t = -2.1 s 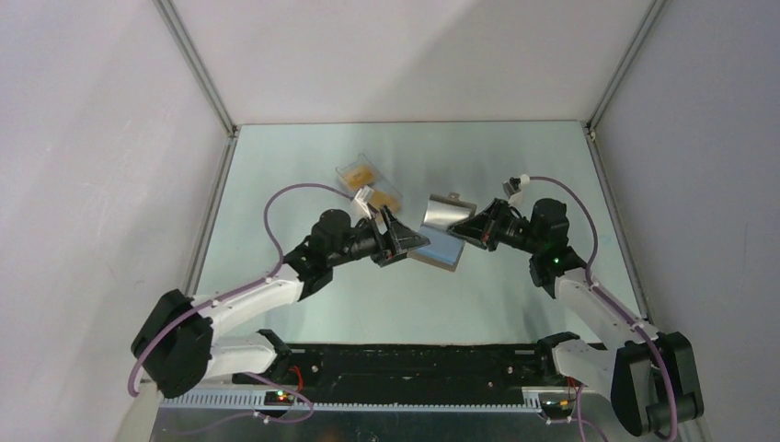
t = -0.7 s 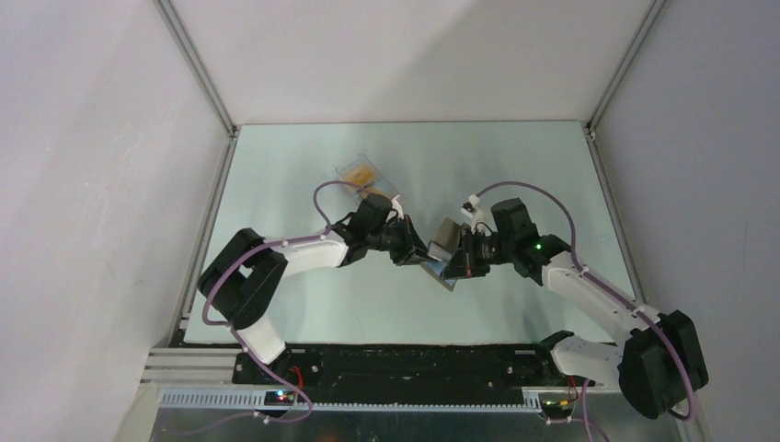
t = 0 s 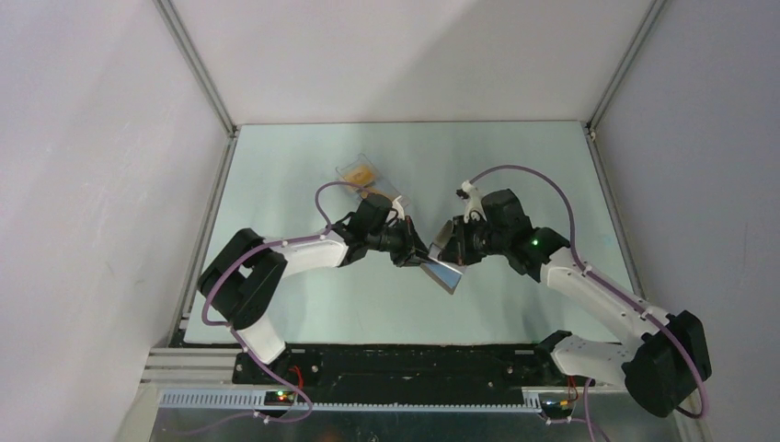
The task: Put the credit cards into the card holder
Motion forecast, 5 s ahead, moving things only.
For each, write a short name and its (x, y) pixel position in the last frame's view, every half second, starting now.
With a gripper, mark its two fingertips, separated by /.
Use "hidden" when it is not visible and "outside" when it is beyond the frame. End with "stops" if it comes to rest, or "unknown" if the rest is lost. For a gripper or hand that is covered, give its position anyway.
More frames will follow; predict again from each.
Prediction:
grey card holder with blue sleeves: (447, 256) (447, 254) (449, 257) (453, 261) (455, 265) (453, 262) (449, 269) (445, 279) stops
robot's left gripper: (436, 261)/(436, 261) (437, 258)/(437, 258) (439, 261)/(439, 261) (448, 258)/(448, 258) (451, 259)/(451, 259) (451, 257)/(451, 257) (439, 271)/(439, 271) (424, 278)/(437, 276) (394, 259)/(420, 258) (365, 225)/(392, 220) (345, 211)/(372, 206)
robot's right gripper: (439, 256)/(439, 256) (445, 270)/(445, 270) (456, 251)/(456, 251) (455, 244)/(455, 244) (447, 240)/(447, 240) (446, 247)/(446, 247) (457, 243)/(457, 243) (455, 266)/(455, 266) (450, 247)/(453, 248) (422, 222)/(433, 225) (385, 188)/(404, 200)

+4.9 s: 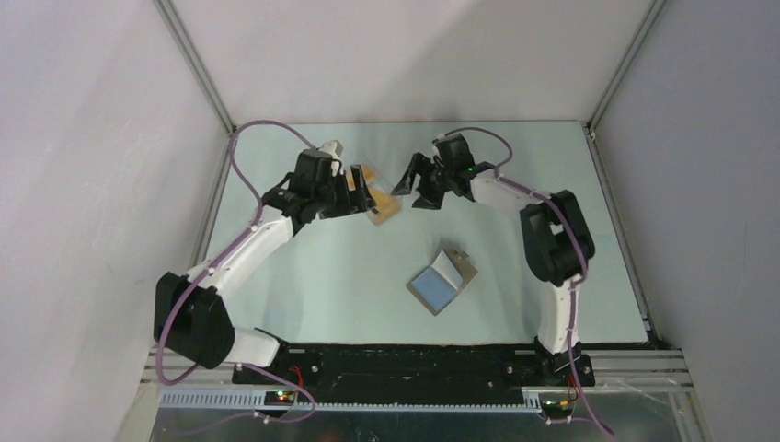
clear plastic card tray: (370, 190) (369, 190) (387, 179) (423, 188) (433, 199) (434, 201) (436, 204) (441, 210) stops
orange credit card: (380, 203) (377, 202) (393, 191) (430, 197) (441, 209) (442, 210) (445, 212) (453, 215) stops
robot's left gripper: (346, 208)/(374, 203) (343, 229)/(370, 225) (342, 232)/(368, 228) (343, 234)/(369, 230) (344, 235)/(370, 231) (344, 242)/(370, 238) (344, 244)/(369, 241) (344, 244)/(370, 240) (355, 231)/(380, 226) (383, 204)/(405, 197) (393, 209)/(409, 204)
robot's right gripper: (393, 194)/(412, 205) (381, 192)/(400, 199) (411, 196)/(414, 196) (453, 195)/(455, 194) (462, 198)/(490, 194) (452, 203)/(479, 214) (462, 218)/(468, 220) (479, 209)/(479, 209) (468, 200)/(487, 201) (440, 188)/(468, 187) (443, 212)/(473, 208)

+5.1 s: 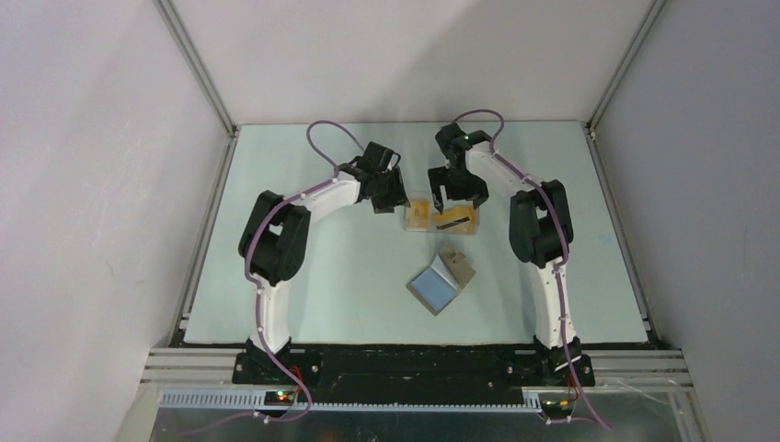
orange credit card: (452, 217) (455, 217) (456, 216) (457, 215) (459, 214) (459, 213) (461, 213) (462, 213) (461, 212) (462, 210) (468, 208)
robot's right gripper: (443, 212)/(474, 207) (441, 219)/(471, 212) (443, 226)/(472, 219) (447, 223)/(469, 219) (444, 223)/(473, 215) (448, 223)/(474, 216) (451, 213)/(478, 202) (447, 211)/(476, 201) (449, 217)/(473, 209) (450, 214)/(472, 208) (458, 202)/(475, 198)

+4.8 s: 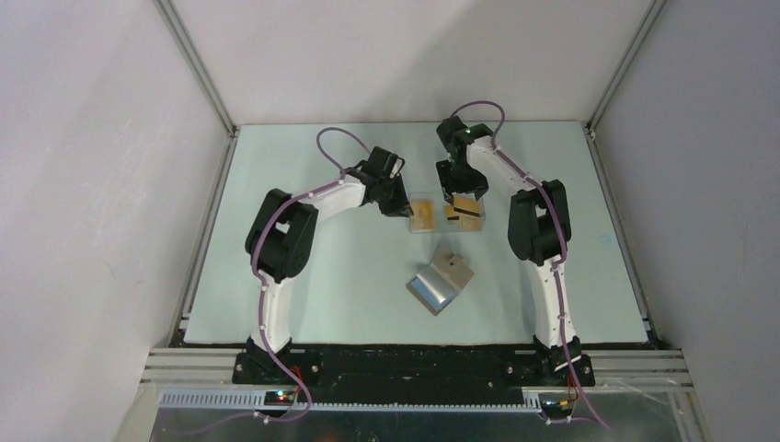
orange credit card: (467, 208) (470, 208) (474, 205) (480, 204) (479, 206) (477, 202) (469, 193) (452, 214) (443, 231) (430, 233) (411, 202)
robot's left gripper: (409, 214)/(411, 213) (410, 213)/(410, 213) (410, 213)/(410, 213) (410, 213)/(410, 213) (410, 213)/(410, 213) (407, 214)/(410, 213) (382, 182)/(407, 177) (401, 220)/(415, 232) (428, 248)/(431, 253) (431, 240)/(431, 240) (411, 206)/(411, 206)
robot's right gripper: (455, 204)/(477, 199) (462, 200)/(470, 198) (469, 197)/(477, 196) (479, 195)/(481, 195) (479, 202)/(481, 201) (481, 204)/(481, 204) (474, 172)/(474, 172) (444, 229)/(444, 229) (435, 247)/(435, 247) (440, 222)/(450, 221) (446, 199)/(456, 204)

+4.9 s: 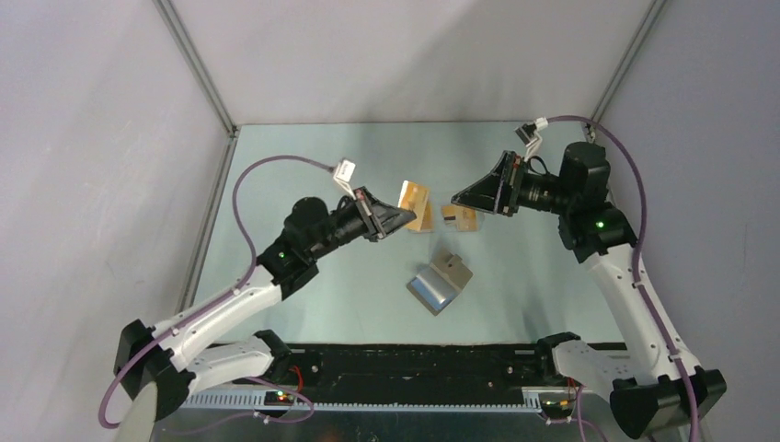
orange credit card: (413, 205) (400, 183) (400, 186) (404, 190) (430, 206) (443, 243) (436, 275) (427, 283) (421, 282) hidden hidden
robot's left gripper: (414, 213)/(414, 213) (405, 191)/(405, 191) (405, 193)/(405, 193) (407, 195)/(407, 195) (402, 232)/(409, 222) (407, 282)/(412, 277) (406, 291)/(413, 286) (408, 289)/(413, 286) (411, 288)/(412, 287) stops
robot's right gripper: (452, 198)/(464, 200) (417, 194)/(419, 199) (408, 186)/(407, 191) (401, 188)/(401, 188) (437, 192)/(437, 192) (443, 258)/(443, 258) (434, 276)/(434, 276) (426, 285)/(426, 285) (417, 280)/(417, 280) (430, 272)/(430, 272) (448, 264)/(448, 264)

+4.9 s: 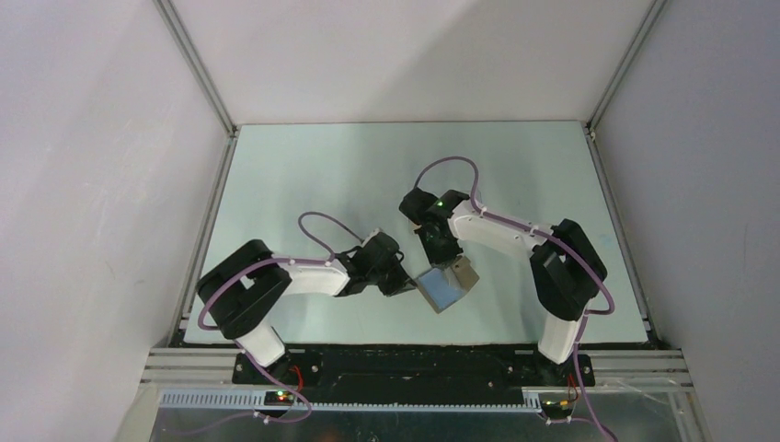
robot's left gripper: (415, 285)/(415, 285) (417, 283)/(417, 283) (410, 283)/(420, 277) (415, 283)/(433, 273) (426, 277)/(443, 270) (432, 280)/(443, 274) (422, 279)/(441, 266) (437, 275)/(438, 275) (433, 275)/(433, 275) (430, 276)/(430, 276) (414, 263)/(433, 260)
robot's right gripper: (444, 267)/(444, 267) (465, 263)/(465, 263) (462, 272)/(462, 272) (460, 273)/(460, 273) (462, 274)/(462, 274) (460, 274)/(460, 274) (459, 275)/(459, 275) (457, 276)/(457, 276) (470, 274)/(470, 274) (468, 273)/(468, 273) (458, 273)/(458, 273)

